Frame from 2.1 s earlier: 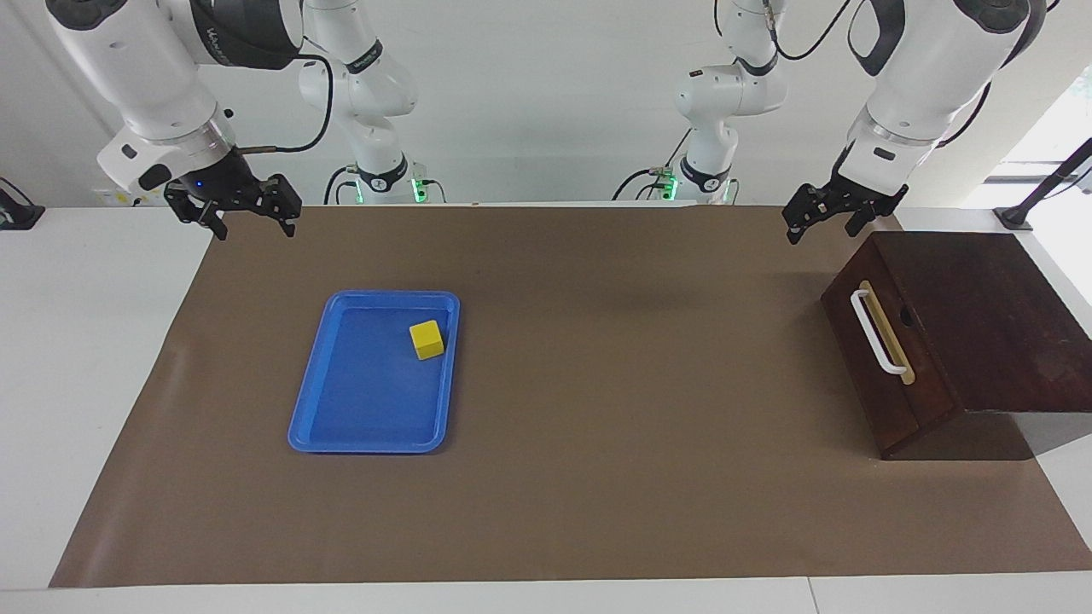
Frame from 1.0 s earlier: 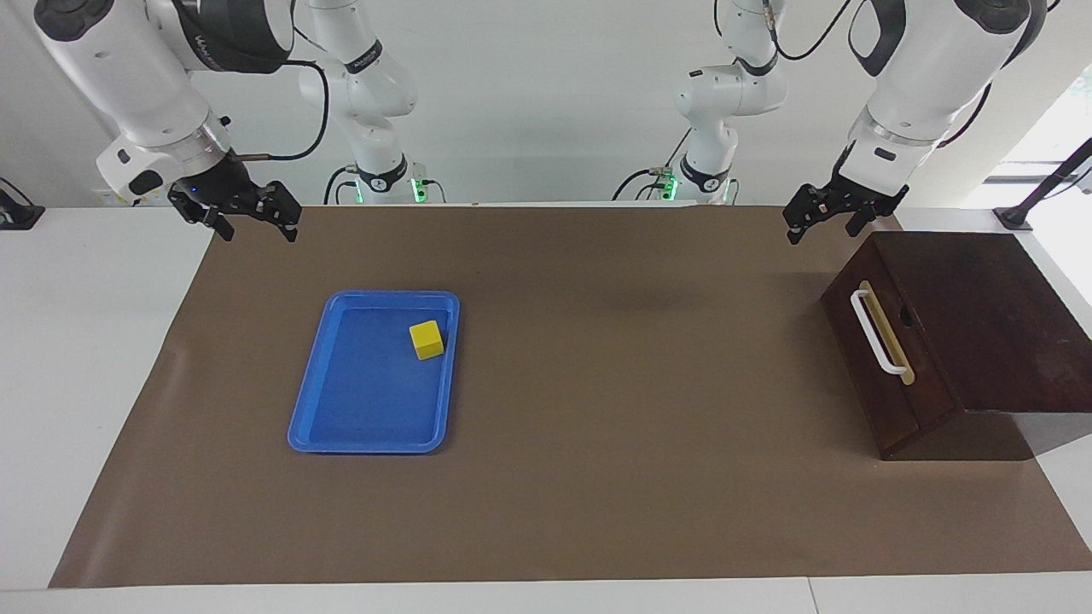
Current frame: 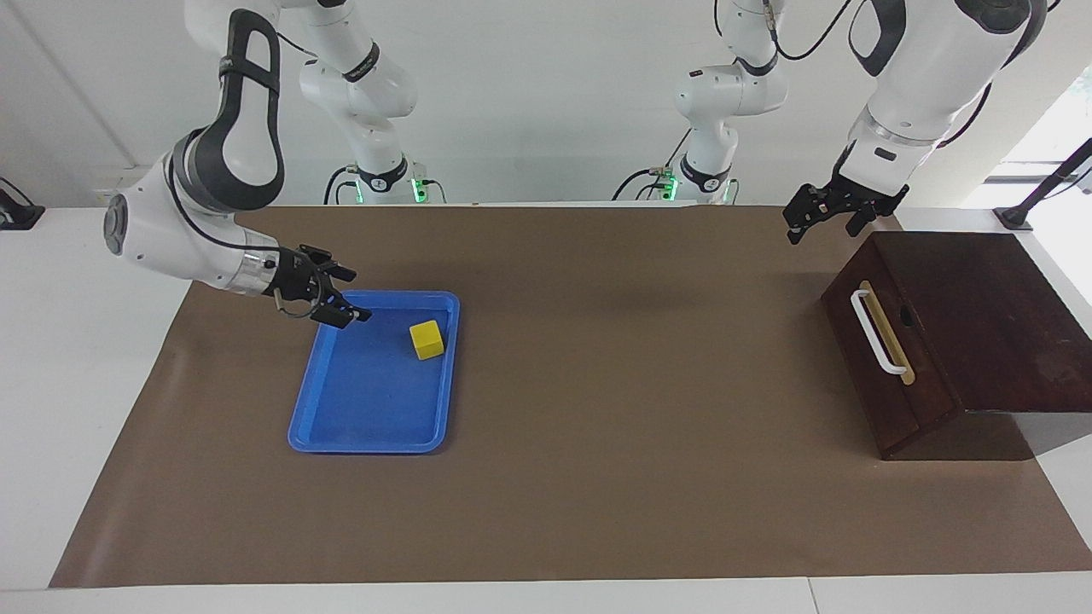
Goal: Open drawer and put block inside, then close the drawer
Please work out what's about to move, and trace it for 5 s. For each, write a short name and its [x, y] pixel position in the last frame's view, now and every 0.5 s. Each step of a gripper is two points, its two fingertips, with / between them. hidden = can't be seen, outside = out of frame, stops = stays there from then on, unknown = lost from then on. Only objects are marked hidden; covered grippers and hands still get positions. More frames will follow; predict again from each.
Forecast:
yellow block: [427, 339] [427, 339] [427, 339] [427, 339] [426, 339] [425, 339] [415, 332] [401, 319] [408, 306] [447, 303] [504, 299]
wooden drawer with white handle: [949, 343] [949, 343] [949, 343] [949, 343] [949, 343] [949, 343] [924, 343] [878, 343] [846, 343] stops
robot's left gripper: [794, 240]/[849, 233] [804, 239]/[861, 237] [804, 240]/[863, 239] [805, 240]/[863, 239] [805, 314]/[866, 311] [827, 347]/[884, 344] [812, 352]/[867, 349] [707, 346]/[759, 345] [713, 316]/[767, 303] [618, 297]/[645, 263] [567, 326]/[564, 282]
robot's right gripper: [364, 290]/[377, 328] [386, 310]/[398, 349] [402, 318]/[416, 356] [411, 321]/[425, 359] [415, 323]/[427, 355] [418, 329]/[426, 351] [403, 324]/[409, 346] [399, 298]/[401, 323] [399, 294]/[401, 320] [435, 289]/[438, 315] [508, 281]/[512, 308]

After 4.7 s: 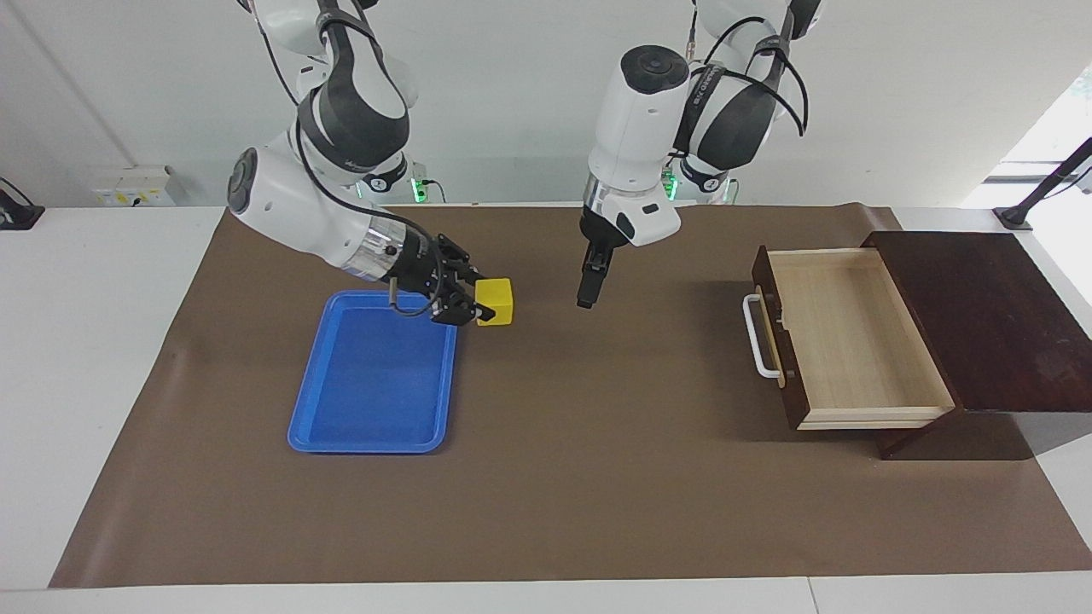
yellow block: [493, 302] [511, 297] [523, 293] [524, 293] [574, 294] [724, 307] [842, 322] [842, 326] stops
wooden drawer with white handle: [846, 343] [846, 343] [846, 343] [846, 343] [846, 343] [846, 343] [846, 343] [846, 343] [846, 343] [849, 344] [896, 345]
robot's left gripper: [586, 306]/[598, 265] [562, 330]/[550, 287] [532, 318]/[521, 276] [532, 317]/[525, 291] [576, 321]/[568, 295] [800, 337]/[790, 309] [859, 347]/[849, 323] [859, 343]/[845, 307] [792, 336]/[776, 293] [773, 361]/[760, 319] [827, 361]/[816, 319]
robot's right gripper: [483, 288]/[487, 315] [511, 282]/[514, 309] [516, 279]/[520, 306] [518, 279]/[521, 305] [510, 272]/[512, 316] [472, 281]/[477, 327] [355, 286]/[393, 307] [254, 261]/[312, 261] [216, 213]/[281, 211] [213, 218]/[276, 217] [211, 217]/[274, 218]

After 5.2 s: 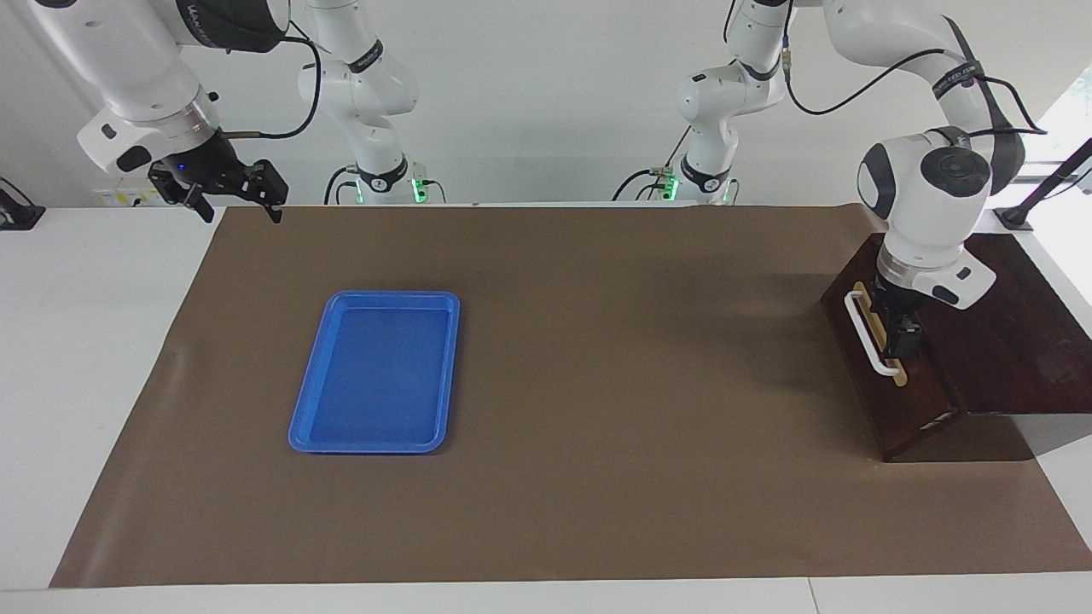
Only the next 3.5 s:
robot's left gripper: [887, 357]/[875, 314] [883, 359]/[874, 316] [866, 337]/[876, 295] [803, 270]/[845, 246] [796, 245]/[846, 230] [791, 235]/[844, 225] [793, 231]/[846, 224] [794, 226]/[847, 220]

